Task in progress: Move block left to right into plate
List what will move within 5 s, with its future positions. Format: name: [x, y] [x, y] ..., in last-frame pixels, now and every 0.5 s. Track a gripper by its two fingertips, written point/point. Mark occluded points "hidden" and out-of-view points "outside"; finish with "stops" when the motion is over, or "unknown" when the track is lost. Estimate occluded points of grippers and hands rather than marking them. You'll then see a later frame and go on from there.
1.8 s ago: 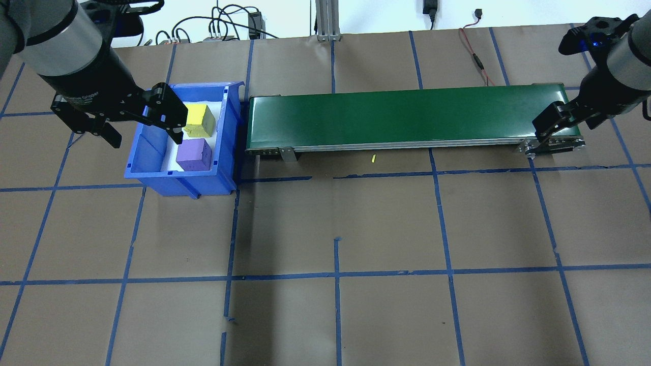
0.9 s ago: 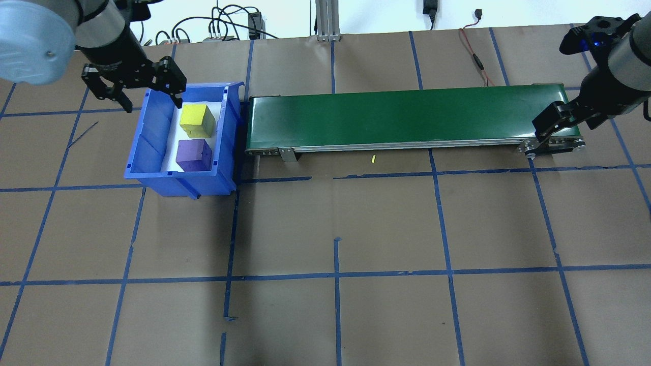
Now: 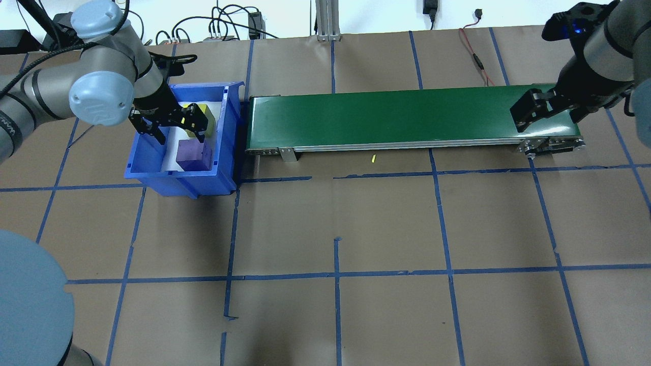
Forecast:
purple block: [194, 155] [192, 152] [186, 142] [206, 113] [236, 95] [262, 106] [284, 113] [297, 113] [310, 112] [324, 112] [338, 111]
left gripper: [163, 142]/[202, 139] [168, 146]/[201, 145] [168, 140]/[196, 143] [187, 111]/[216, 114] [218, 92]/[248, 95] [239, 99]/[274, 98] [241, 97]/[283, 93] [202, 91]/[245, 88] [167, 104]/[208, 101] [170, 119]/[207, 116] [177, 122]/[209, 121]
right gripper: [519, 129]/[574, 121] [483, 131]/[539, 123] [457, 133]/[514, 127] [457, 134]/[514, 128] [457, 135]/[514, 128] [455, 128]/[510, 123] [446, 111]/[497, 107] [423, 88]/[468, 89] [404, 85]/[445, 94] [395, 86]/[434, 98] [394, 87]/[433, 98]

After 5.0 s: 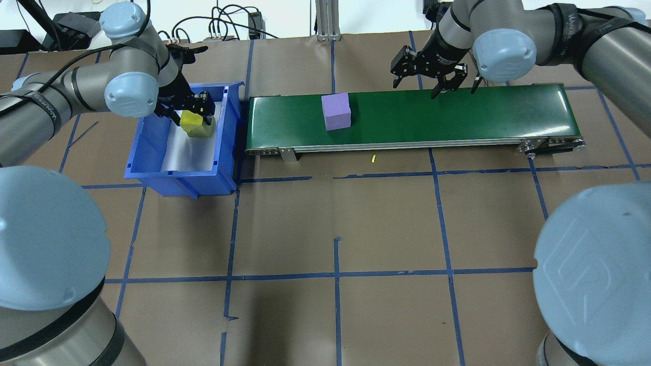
purple block: [337, 111] [350, 111] [364, 110] [377, 110] [392, 109] [405, 108] [433, 101] [533, 116] [648, 137] hidden hidden
yellow block: [197, 120] [187, 111] [184, 105] [220, 103] [250, 101] [261, 105] [273, 107] [287, 107] [301, 107] [314, 107] [327, 106]
left gripper: [178, 123]/[210, 122] [168, 108]/[197, 113] [165, 100]/[195, 106] [200, 97]/[231, 103] [233, 96]/[261, 101] [244, 100]/[272, 105] [233, 96]/[273, 95] [183, 99]/[235, 95] [124, 106]/[187, 102] [113, 130]/[178, 129] [100, 125]/[164, 124]
right gripper: [395, 86]/[433, 98] [388, 91]/[425, 103] [387, 91]/[423, 104] [387, 90]/[423, 104] [387, 92]/[423, 105] [388, 98]/[425, 108] [417, 103]/[448, 98] outside outside outside outside

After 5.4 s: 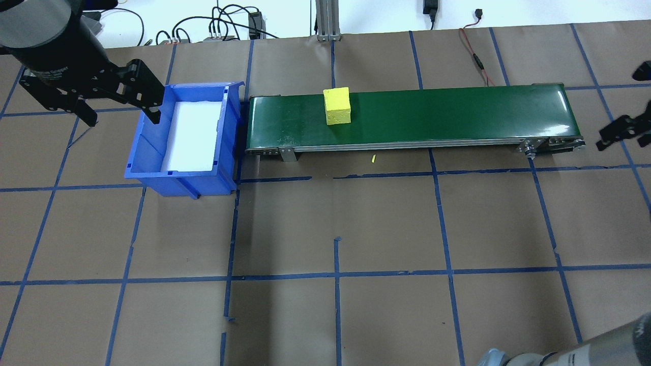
yellow block: [338, 106] [350, 106] [364, 105] [378, 105] [391, 104] [403, 103] [416, 104] [455, 101] [551, 101] [628, 110] hidden
right gripper: [599, 148]/[642, 144] [505, 108]/[546, 110] [439, 91]/[477, 100] [414, 87]/[450, 100] [405, 87]/[441, 101] [401, 90]/[437, 103] [404, 97]/[438, 105] [438, 101]/[471, 98] [533, 106]/[567, 90] [609, 115]/[644, 97] outside

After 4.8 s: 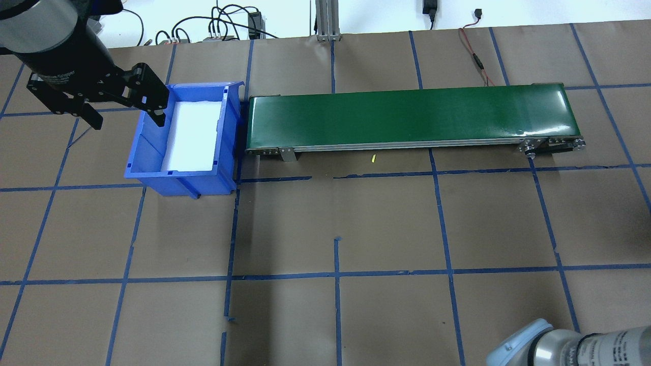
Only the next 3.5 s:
right gripper: outside outside outside outside outside [561, 158]/[609, 160] [468, 131]/[519, 135] [417, 118]/[472, 129]

